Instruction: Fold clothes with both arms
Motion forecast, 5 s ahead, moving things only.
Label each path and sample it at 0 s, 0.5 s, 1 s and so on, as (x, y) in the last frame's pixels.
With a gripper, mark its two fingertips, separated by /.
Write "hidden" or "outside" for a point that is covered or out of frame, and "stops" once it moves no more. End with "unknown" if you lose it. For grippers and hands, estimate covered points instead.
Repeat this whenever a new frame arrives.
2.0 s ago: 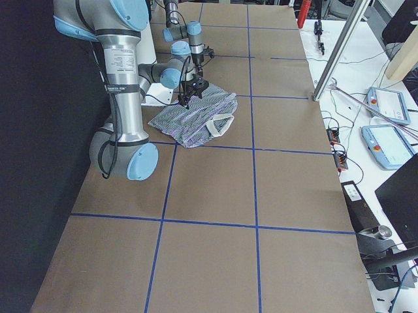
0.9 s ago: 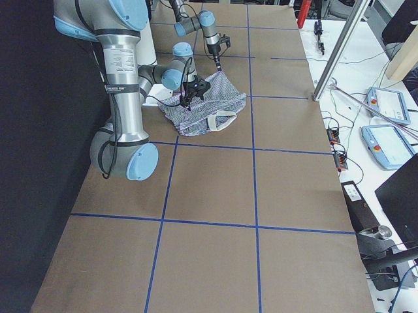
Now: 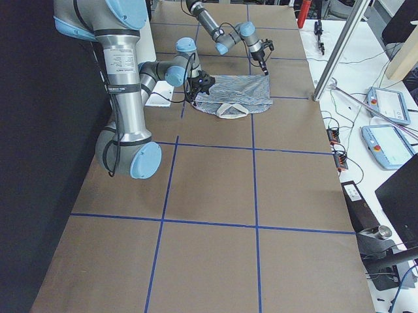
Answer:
robot's left gripper: (268, 74)/(268, 74) (267, 68)/(268, 71) (255, 57)/(255, 60) (253, 55)/(253, 58) (252, 54)/(252, 57) (251, 55)/(252, 57) (250, 55)/(251, 57) (250, 54)/(251, 57) (249, 52)/(250, 54) stops
robot's right gripper: (207, 96)/(195, 106) (214, 92)/(202, 102) (218, 90)/(210, 100) (211, 93)/(208, 103) (204, 94)/(203, 103) (200, 97)/(200, 105) (198, 103)/(197, 111) (195, 109)/(195, 118) (203, 99)/(203, 108) (208, 96)/(209, 104) (212, 99)/(213, 107)

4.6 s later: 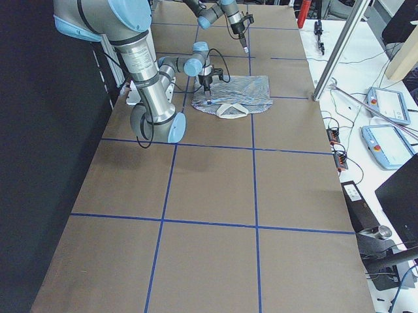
robot's left gripper: (248, 50)/(248, 53) (248, 50)/(248, 53) (248, 50)/(248, 53) (248, 50)/(248, 53) (248, 50)/(248, 53) (248, 50)/(248, 53) (247, 50)/(248, 52) (242, 46)/(242, 48) stops
robot's right gripper: (209, 96)/(209, 104) (212, 99)/(213, 107) (212, 98)/(213, 106) (213, 99)/(214, 107) (215, 100)/(216, 108) (214, 106)/(216, 114) (215, 107)/(218, 116) (228, 94)/(230, 103) (236, 91)/(236, 100) (237, 97)/(238, 105) (238, 109)/(240, 118)

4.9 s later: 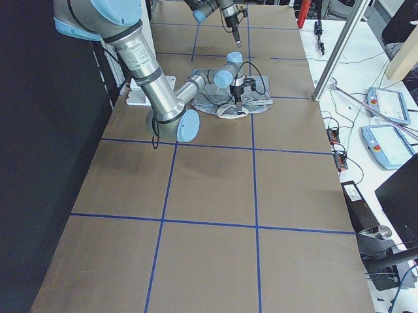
robot's right gripper: (237, 105)/(239, 114) (238, 112)/(241, 121) (243, 103)/(245, 112) (252, 99)/(253, 108) (261, 108)/(262, 117) (262, 101)/(264, 111) (237, 92)/(232, 104) (216, 93)/(209, 102) (208, 99)/(200, 106) (204, 102)/(196, 109) (202, 105)/(196, 110)

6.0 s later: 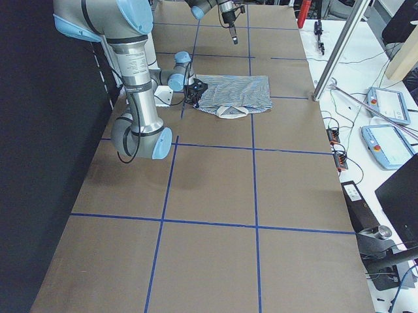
robot's left gripper: (237, 43)/(237, 45) (236, 43)/(236, 44) (221, 57)/(222, 58) (208, 70)/(210, 72) (204, 73)/(205, 76) (201, 74)/(203, 76) (198, 75)/(199, 77) (197, 76)/(198, 77) (196, 74)/(196, 74) (186, 65)/(186, 65) (208, 57)/(208, 57)
robot's right gripper: (198, 108)/(197, 108) (197, 105)/(196, 105) (196, 104)/(196, 104) (196, 104)/(196, 104) (196, 103)/(196, 104) (196, 103)/(196, 104) (196, 104)/(196, 104) (196, 104)/(196, 104) (196, 104)/(196, 104) (191, 97)/(190, 97) (213, 87)/(213, 87)

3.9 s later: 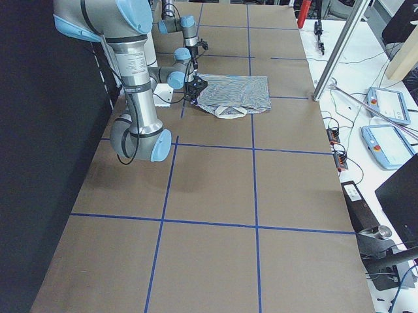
robot's left gripper: (197, 76)/(197, 76) (188, 68)/(188, 68) (199, 59)/(199, 59) (224, 58)/(224, 58) (244, 66)/(245, 67) (260, 64)/(261, 68) (255, 65)/(255, 65) (239, 80)/(239, 80) (238, 88)/(238, 88) (254, 87)/(254, 87) (271, 73)/(271, 73)
robot's right gripper: (196, 104)/(196, 104) (191, 100)/(191, 100) (204, 89)/(204, 89) (231, 87)/(231, 87) (254, 94)/(253, 95) (273, 94)/(268, 101) (273, 98)/(266, 109) (271, 104)/(263, 116) stops

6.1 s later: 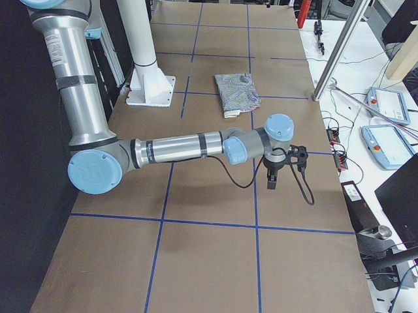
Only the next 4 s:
robot's left gripper: (269, 8)/(269, 8) outside outside outside outside outside outside/(234, 0) outside/(235, 0) outside/(232, 2)
robot's right gripper: (271, 167)/(270, 187) (242, 196)/(243, 219) (233, 200)/(233, 223) (230, 202)/(230, 225) (222, 206)/(222, 229) (219, 208)/(218, 232) (218, 209)/(217, 232) (219, 205)/(219, 228) (221, 195)/(222, 217)

